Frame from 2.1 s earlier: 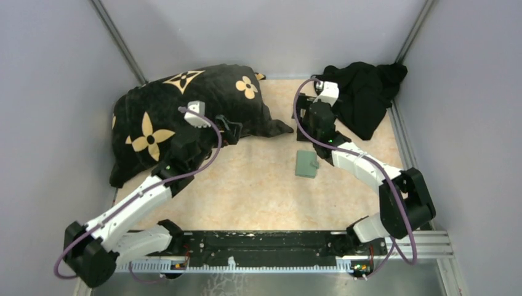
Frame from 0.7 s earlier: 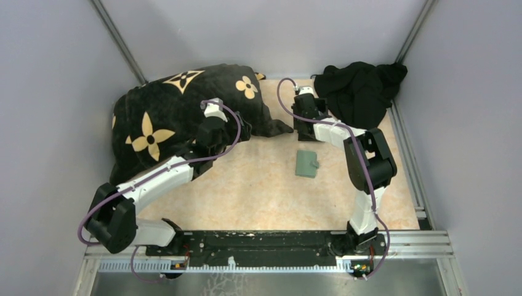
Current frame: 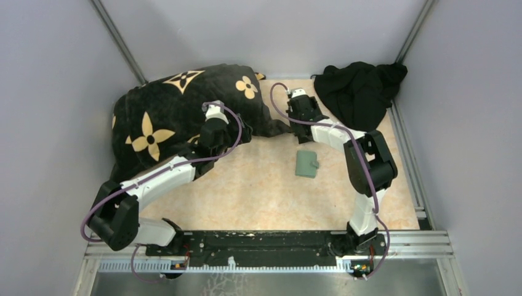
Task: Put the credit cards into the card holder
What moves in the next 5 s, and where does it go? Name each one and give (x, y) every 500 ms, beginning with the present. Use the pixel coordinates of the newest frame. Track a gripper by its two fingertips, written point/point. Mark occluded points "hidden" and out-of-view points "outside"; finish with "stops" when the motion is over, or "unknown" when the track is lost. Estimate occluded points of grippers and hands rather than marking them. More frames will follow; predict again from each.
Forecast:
robot's left gripper: (231, 132)/(250, 128) (232, 135)/(251, 131) (237, 139)/(256, 136) (243, 136)/(261, 133) (244, 137)/(262, 134) (245, 137)/(263, 134) stops
robot's right gripper: (294, 126)/(296, 125) (288, 126)/(296, 123) (290, 112)/(300, 110) (294, 113)/(303, 112) (293, 117)/(302, 116) (292, 116)/(300, 116) (290, 116)/(296, 116) (289, 116)/(295, 116) (290, 116)/(296, 116) (293, 110)/(299, 110) (288, 113)/(299, 112)

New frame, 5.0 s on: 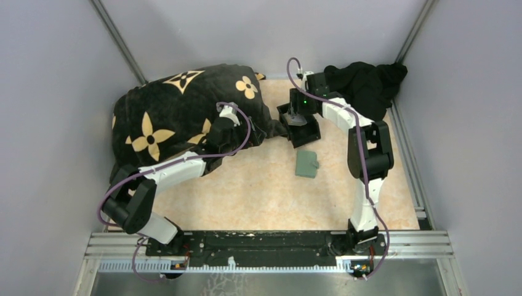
silver credit card: (296, 119) (293, 120) (290, 121) (288, 121) (288, 121) (290, 119) (296, 115) (296, 115) (295, 117) (288, 123) (282, 129)
robot's left gripper: (248, 136)/(265, 133) (249, 137)/(265, 134) (249, 137)/(266, 133) (250, 137)/(266, 134) (254, 141)/(269, 138) (257, 139)/(273, 136) (258, 139)/(273, 136) (253, 128)/(270, 127) (258, 133)/(270, 125) (270, 138)/(273, 121) (275, 146)/(276, 126)
robot's right gripper: (288, 113)/(299, 112) (287, 118)/(297, 117) (283, 119)/(291, 118) (281, 120)/(287, 119) (282, 118)/(288, 117) (292, 115)/(294, 115) (304, 111)/(304, 111) (303, 106)/(303, 106) (306, 118)/(306, 118) (295, 131)/(295, 131) (285, 137)/(285, 137)

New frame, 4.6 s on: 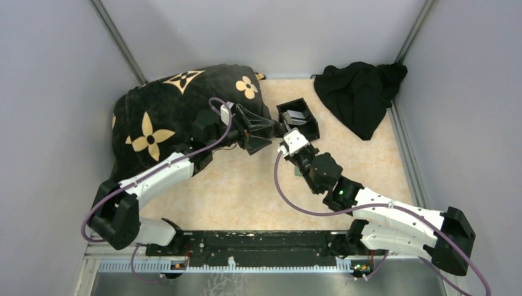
silver credit card: (285, 126) (281, 130) (277, 134) (273, 138) (272, 134) (271, 130) (268, 125) (269, 126) (269, 127) (270, 127) (288, 140)
robot's left gripper: (271, 140)/(273, 123) (275, 146)/(276, 126) (275, 142)/(275, 130) (272, 138)/(272, 137) (272, 138)/(272, 138) (268, 130)/(268, 130) (265, 124)/(265, 124) (266, 126)/(266, 126) (267, 126)/(267, 126) (268, 127)/(268, 127) (266, 133)/(267, 130)
robot's right gripper: (292, 133)/(292, 132) (283, 138)/(284, 138) (274, 147)/(275, 146) (274, 146)/(274, 146) (274, 149)/(278, 145) (279, 148)/(291, 140) (285, 103)/(304, 101) (277, 108)/(290, 108) (273, 121)/(282, 121) (274, 125)/(274, 125) (289, 132)/(289, 132)

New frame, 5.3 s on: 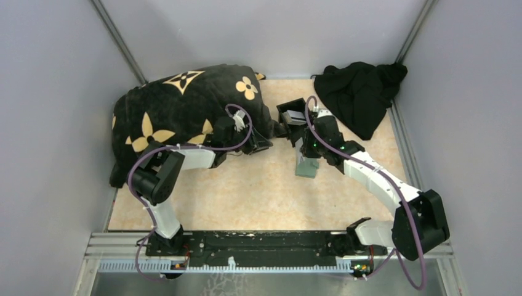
silver credit card: (300, 150) (306, 158) (312, 166) hidden hidden (327, 171) hidden hidden hidden hidden hidden
robot's left gripper: (269, 146)/(272, 144) (275, 153)/(279, 151) (282, 157)/(287, 156) (286, 160)/(290, 160) (290, 160)/(294, 160) (293, 162)/(296, 161) stops
robot's right gripper: (301, 149)/(302, 149) (307, 156)/(307, 156) (314, 162)/(314, 162) (320, 161)/(320, 161) (324, 161)/(325, 161) (330, 161)/(330, 162) (328, 164)/(328, 164) (325, 163)/(325, 163) (323, 162)/(323, 162) stops

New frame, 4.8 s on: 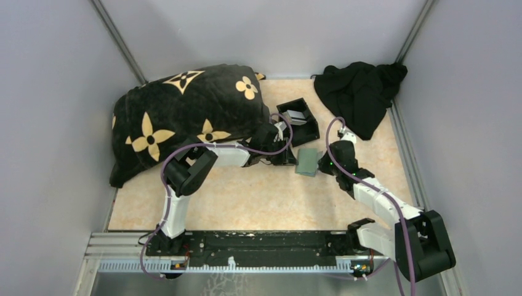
green card holder with blue lining: (308, 162) (308, 162) (307, 162) (306, 162) (305, 162) (304, 161) (299, 160) (296, 162) (292, 163) (291, 164) (288, 164)
robot's left gripper: (294, 164)/(298, 163) (294, 164)/(298, 163) (294, 164)/(298, 163) (294, 164)/(298, 164) (294, 164)/(297, 164) (294, 165)/(296, 164) (290, 168)/(293, 168) (284, 172)/(287, 171) (274, 169)/(276, 169) (279, 166)/(280, 166) (279, 166)/(279, 166)
robot's right gripper: (320, 161)/(320, 161) (321, 163)/(321, 163) (320, 162)/(320, 162) (319, 162)/(319, 162) (317, 162)/(317, 162) (316, 159)/(316, 159) (309, 156)/(310, 156) (305, 161)/(305, 161) (301, 161)/(301, 162) (294, 161)/(294, 161) (280, 159)/(280, 159)

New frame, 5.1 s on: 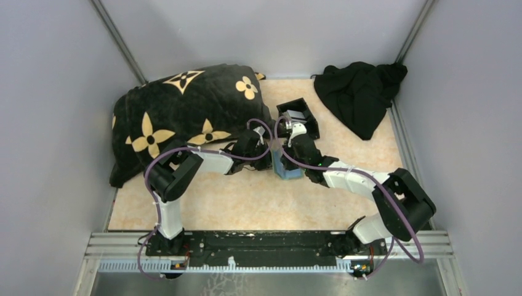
green card holder with blue lining: (287, 164) (285, 166) (281, 168) (276, 170) (273, 173) hidden hidden hidden hidden (261, 175) (263, 172)
robot's left gripper: (279, 166)/(279, 166) (275, 168)/(275, 168) (267, 171)/(267, 171) (258, 173)/(259, 173) (245, 176)/(247, 175) (236, 167)/(247, 160) (240, 171)/(252, 163) (247, 169)/(249, 167) stops
robot's right gripper: (281, 159)/(281, 159) (277, 162)/(277, 162) (272, 167)/(272, 167) (268, 167)/(268, 167) (262, 171)/(263, 171) (261, 174)/(261, 173) (259, 175)/(260, 175) (259, 176)/(259, 176) (261, 174)/(262, 174) (267, 169)/(268, 169) (270, 171)/(270, 171)

